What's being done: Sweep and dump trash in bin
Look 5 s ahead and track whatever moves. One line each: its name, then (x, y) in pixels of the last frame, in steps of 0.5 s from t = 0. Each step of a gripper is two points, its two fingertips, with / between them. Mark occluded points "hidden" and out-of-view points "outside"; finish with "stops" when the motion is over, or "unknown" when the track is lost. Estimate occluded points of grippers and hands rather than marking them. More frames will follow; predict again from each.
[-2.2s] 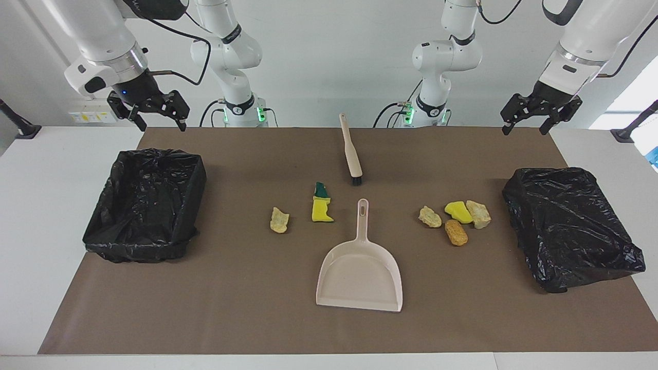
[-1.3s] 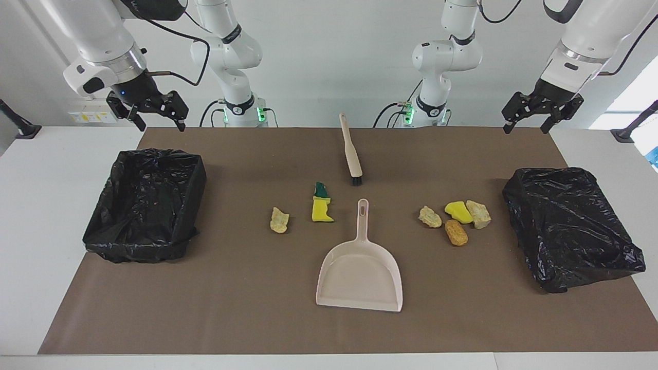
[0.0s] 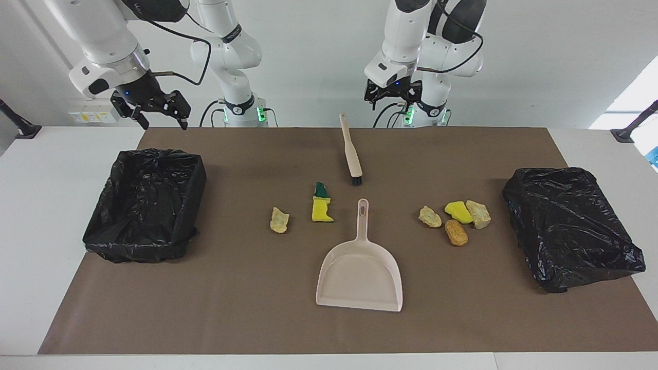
beige hand brush: (352, 155) (352, 155) (352, 155) (352, 155) (351, 156) (351, 157) (379, 166) (430, 180) (469, 191) (491, 194) (495, 195)
robot's left gripper: (375, 109)/(405, 110) (346, 119)/(373, 120) (336, 131)/(360, 130) (336, 132)/(359, 131) (340, 134)/(354, 134) (345, 134)/(351, 134) (367, 141)/(374, 141) (426, 148)/(434, 148) (464, 162)/(472, 161) (476, 168)/(483, 166) (478, 170)/(486, 168)
robot's right gripper: (148, 127)/(184, 127) (152, 125)/(187, 125) (152, 125)/(187, 125) (153, 125)/(188, 125) (154, 125)/(189, 125) (154, 130)/(189, 130) (194, 164)/(229, 164) (249, 200)/(281, 203) (302, 210)/(333, 216) (339, 218)/(369, 223) (347, 220)/(374, 223)

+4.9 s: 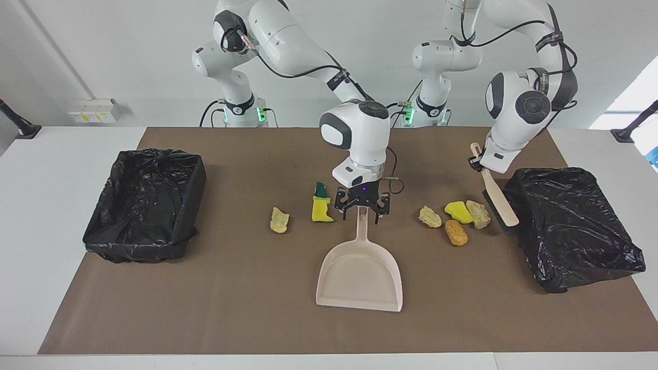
beige hand brush: (498, 195) (487, 196) (473, 198) (472, 200) (477, 208) (466, 210) (448, 209) (415, 202) (395, 197) (391, 194) (404, 190)
beige dustpan: (360, 269) (360, 269) (361, 268) (363, 258) (361, 233) (346, 221) (347, 219) (356, 220) (358, 220) (360, 219) (365, 217)
yellow sponge wedge: (459, 212) (457, 212) (444, 211) (439, 211) (439, 211) (431, 213) (413, 211) (382, 205) (364, 203) (353, 208) (358, 206)
small pale food scrap: (430, 217) (430, 217) (430, 217) (427, 217) (427, 217) (419, 219) (402, 219) (382, 221) (368, 222) (364, 220) (370, 218)
pale food chunk: (478, 214) (475, 214) (461, 214) (458, 213) (458, 213) (449, 213) (430, 212) (400, 207) (383, 205) (377, 204) (382, 200)
orange-brown nugget: (455, 232) (455, 232) (454, 232) (451, 233) (451, 233) (450, 234) (431, 233) (399, 232) (381, 234) (377, 235) (382, 232)
robot's left gripper: (480, 170)/(487, 168) (470, 173)/(477, 171) (455, 173)/(463, 172) (455, 175)/(463, 173) (463, 185)/(470, 183) (453, 184)/(460, 183) (436, 182)/(444, 182) (407, 175)/(414, 175) (387, 169)/(394, 170) (381, 168)/(389, 168) (397, 159)/(405, 159)
robot's right gripper: (346, 219)/(375, 223) (351, 220)/(374, 222) (355, 222)/(365, 222) (343, 209)/(352, 207) (327, 195)/(335, 190) (309, 204)/(312, 196) (305, 212)/(305, 203) (313, 214)/(314, 206) (314, 215)/(315, 206) (315, 214)/(316, 206) (320, 212)/(320, 204)

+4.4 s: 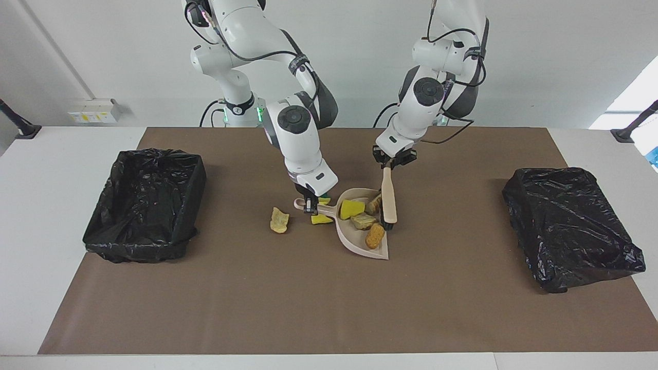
beige hand brush: (388, 195) (401, 191) (414, 187) (442, 172) (429, 168) (391, 167) (355, 170) stops
beige dustpan: (359, 220) (364, 217) (368, 215) (365, 210) (335, 205) (254, 201) (163, 189) (134, 181) (106, 174) (92, 167) (110, 169)
yellow sponge wedge: (352, 209) (356, 207) (361, 205) (356, 201) (325, 195) (247, 192) (160, 181) (132, 171) (122, 172) (139, 187) (133, 186)
small pale food scrap: (363, 221) (369, 218) (374, 216) (371, 210) (341, 205) (263, 202) (174, 192) (145, 184) (142, 193) (150, 202) (150, 202)
pale food chunk: (376, 205) (381, 201) (385, 198) (381, 191) (352, 185) (277, 182) (191, 174) (167, 169) (160, 184) (161, 196) (161, 196)
orange-brown nugget: (375, 235) (381, 232) (387, 229) (384, 224) (353, 219) (272, 216) (180, 206) (149, 199) (138, 212) (140, 224) (140, 224)
robot's left gripper: (382, 168)/(389, 169) (392, 162)/(399, 163) (415, 153)/(422, 153) (434, 139)/(441, 139) (413, 135)/(420, 136) (364, 138)/(371, 138) (347, 145)/(354, 145) (348, 144)/(354, 144) (345, 145)/(358, 145) (341, 145)/(365, 145) (376, 167)/(401, 164)
robot's right gripper: (315, 214)/(316, 206) (316, 214)/(317, 205) (326, 214)/(326, 205) (315, 211)/(315, 203) (251, 204)/(252, 194) (170, 201)/(172, 192) (92, 183)/(95, 174) (49, 163)/(53, 154) (30, 153)/(34, 143) (23, 145)/(27, 135) (61, 149)/(66, 139)

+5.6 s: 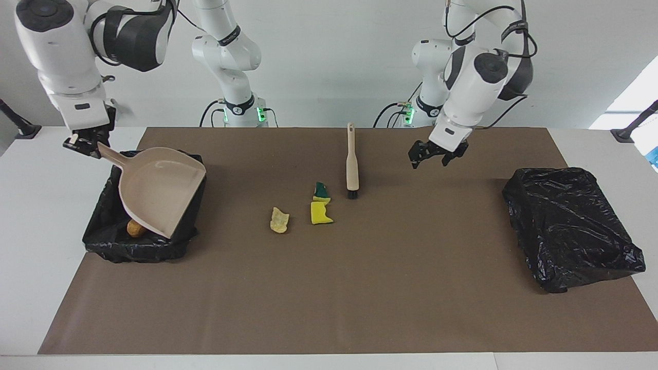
beige hand brush: (352, 168) (352, 168) (352, 168) (352, 168) hidden (352, 168) (352, 168) (352, 168) (352, 168) (349, 167) (337, 165)
beige dustpan: (157, 187) (235, 248) (288, 268) (334, 266) (343, 272) stops
robot's left gripper: (457, 155)/(488, 154) (479, 129)/(512, 128) (493, 127)/(526, 128) (492, 127)/(526, 128) (492, 127)/(525, 128) (492, 128)/(525, 128) (490, 128)/(523, 129) (490, 128)/(523, 129) (489, 128)/(523, 129) (490, 129)/(523, 129) (488, 149)/(523, 151)
robot's right gripper: (151, 167)/(160, 159) (213, 201)/(224, 197) (282, 215)/(292, 213) (335, 220)/(345, 220) (342, 220)/(357, 220) (338, 179)/(368, 179) (336, 147)/(363, 148) (342, 139)/(365, 139) (342, 141)/(359, 142) (347, 143)/(354, 143) (339, 138)/(346, 139)

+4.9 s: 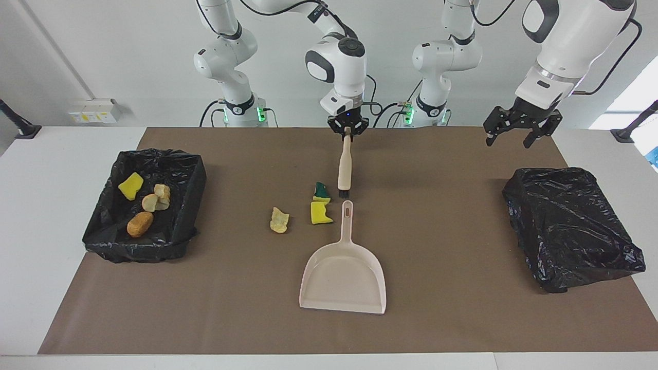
beige hand brush: (344, 165) (306, 164) (260, 180) (239, 197) (233, 200) (237, 205) (239, 205) (257, 202) (277, 202) (291, 196) (309, 192)
beige dustpan: (343, 272) (343, 272) (343, 272) (343, 272) (343, 272) (343, 272) (343, 271) (375, 253) (393, 202) (390, 192) (381, 194)
curved pale food scrap: (279, 220) (279, 220) (279, 220) (279, 220) (279, 220) (279, 220) (279, 220) (279, 220) (292, 216) (304, 211) (321, 207)
notched yellow sponge piece: (321, 213) (321, 213) (321, 213) (321, 213) (321, 213) (321, 213) (321, 213) (321, 213) (321, 213) (324, 212) (338, 209)
robot's left gripper: (491, 143)/(526, 144) (457, 176)/(492, 181) (378, 200)/(411, 206) (340, 211)/(370, 216) (332, 224)/(362, 229) (338, 225)/(358, 228) (353, 225)/(363, 227) (402, 202)/(411, 207) (437, 174)/(441, 182) (429, 173)/(431, 181) (421, 174)/(424, 182)
robot's right gripper: (344, 140)/(351, 141) (299, 135)/(307, 136) (241, 151)/(249, 151) (235, 167)/(243, 167) (235, 174)/(243, 173) (236, 175)/(243, 174) (238, 174)/(246, 174) (256, 173)/(263, 172) (274, 173)/(281, 173) (294, 165)/(301, 165) (309, 167)/(316, 167)

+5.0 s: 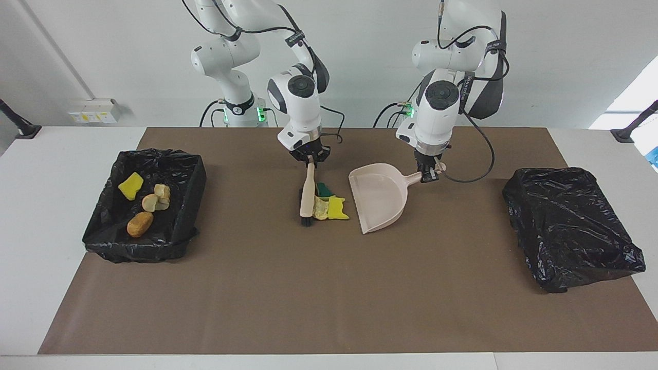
beige hand brush: (307, 192) (339, 188) (358, 177) (351, 160) (345, 153) (351, 150) (363, 156) stops
beige dustpan: (381, 194) (380, 195) (380, 197) (385, 200) (401, 202) (439, 198) (503, 184) (531, 180) (565, 184) (588, 187) (603, 195)
curved pale food scrap: (320, 208) (352, 204) (374, 200) (377, 198) (390, 200) (429, 197) (492, 180) (519, 177) (552, 181) (573, 184) (563, 197)
notched yellow sponge piece: (336, 209) (368, 206) (389, 205) (394, 208) (412, 211) (453, 209) (517, 196) (544, 193) (580, 196) (603, 198) (607, 205)
green-topped sponge piece: (325, 191) (356, 184) (378, 180) (383, 182) (396, 185) (433, 182) (496, 168) (524, 165) (557, 168) (578, 171) (587, 180)
robot's left gripper: (421, 174)/(424, 182) (419, 175)/(422, 182) (417, 174)/(421, 181) (427, 176)/(432, 184) (443, 178)/(449, 186) (512, 169)/(518, 177) (553, 160)/(560, 168) (585, 159)/(592, 167) (622, 160)/(630, 168) (652, 159)/outside outside
robot's right gripper: (308, 166)/(315, 167) (344, 161)/(351, 161) (360, 154)/(366, 153) (338, 127)/(345, 126) (330, 123)/(337, 123) (352, 128)/(359, 128) (357, 134)/(363, 134) (348, 129)/(370, 128) (315, 125)/(343, 119) (264, 132)/(296, 124) (207, 136)/(243, 133)

